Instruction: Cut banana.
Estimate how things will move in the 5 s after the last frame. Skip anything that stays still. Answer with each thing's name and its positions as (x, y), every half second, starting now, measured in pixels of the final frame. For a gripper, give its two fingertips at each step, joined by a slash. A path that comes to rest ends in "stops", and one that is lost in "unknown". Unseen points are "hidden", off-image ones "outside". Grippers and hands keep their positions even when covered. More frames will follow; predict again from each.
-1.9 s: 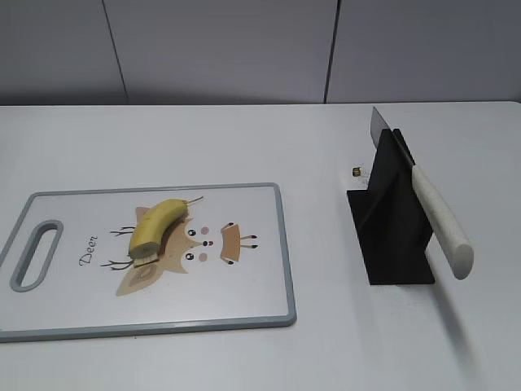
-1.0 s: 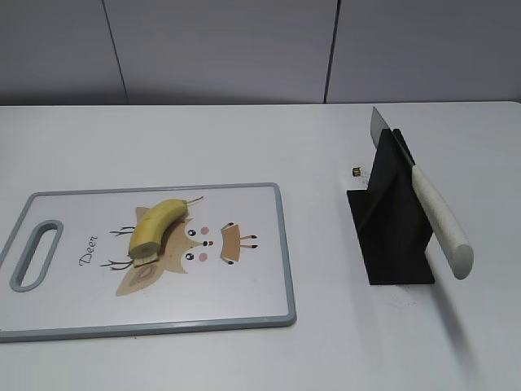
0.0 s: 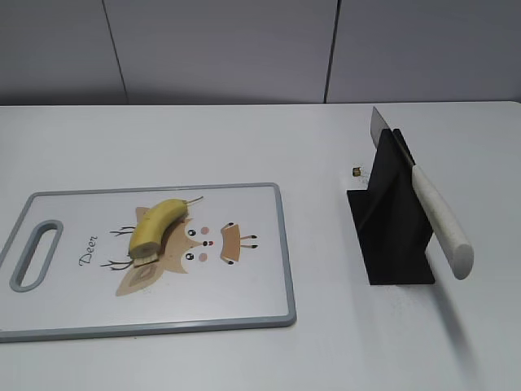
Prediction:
white-handled knife: (418, 184) (418, 184) (418, 184) (418, 184) (418, 184) (418, 184) (418, 184) (418, 184) (418, 182) (432, 151) (449, 116)
robot's right gripper: outside outside outside (509, 216)/outside (443, 210)/(493, 203) (420, 234)/(467, 227) (419, 250)/(464, 245) (426, 253)/(443, 252) (424, 243)/(441, 243) (443, 200)/(460, 200) (467, 163)/(486, 164)

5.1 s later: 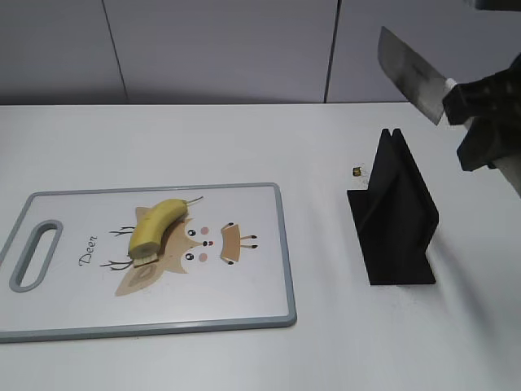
white-handled knife: (453, 108) (393, 64) (301, 67) (223, 119) (168, 156) (163, 158) (160, 159) (169, 189) (178, 206) (179, 212) (179, 216)
robot's left gripper: outside outside outside (13, 29)/(17, 78) (49, 119)/(45, 161) (59, 156)/(57, 197) (69, 179)/(68, 180) (81, 211)/(81, 212) (101, 237)/(101, 238) (102, 240)/(102, 240) (104, 244)/(104, 244)
robot's right gripper: (470, 162)/(488, 162) (423, 118)/(436, 112) (356, 111)/(363, 102) (279, 147)/(278, 136) (265, 167)/(263, 156) (259, 163)/(257, 153) (255, 165)/(253, 155) (256, 195)/(255, 186) (261, 203)/(260, 193) (259, 212)/(259, 201) (259, 218)/(259, 207)

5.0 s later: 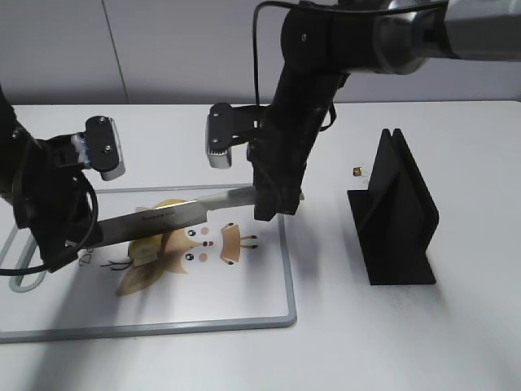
white-handled knife: (179, 216) (184, 229) (184, 228) (175, 196) (174, 171) (198, 162) (228, 132) (259, 101) (321, 78) (417, 98) (485, 113)
robot's left gripper: (104, 244)/(104, 244) (113, 269)/(113, 269) (112, 262)/(112, 262) (97, 226)/(97, 226) (87, 198)/(89, 214) (60, 76)/(77, 135) outside outside outside stops
robot's right gripper: (259, 218)/(259, 207) (261, 241)/(261, 230) (259, 231)/(259, 220) (258, 192)/(257, 180) (260, 176)/(259, 164) (262, 171)/(261, 161) (262, 166)/(265, 158) (279, 126)/(288, 120) (350, 122)/(365, 118) (442, 145)/(461, 145) (504, 175)/outside

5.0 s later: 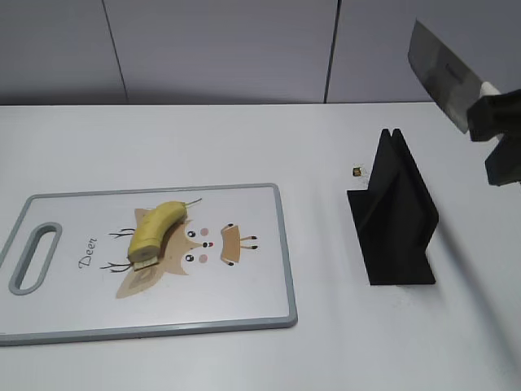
white-handled knife: (485, 113) (454, 131) (437, 157) (429, 179) (429, 193) (429, 206) stops
robot's right gripper: (504, 175)/outside (465, 183)/(485, 182) (447, 204)/(466, 203) (436, 225)/(454, 224) (418, 226)/(470, 223) (428, 195)/(497, 182) outside outside outside stops

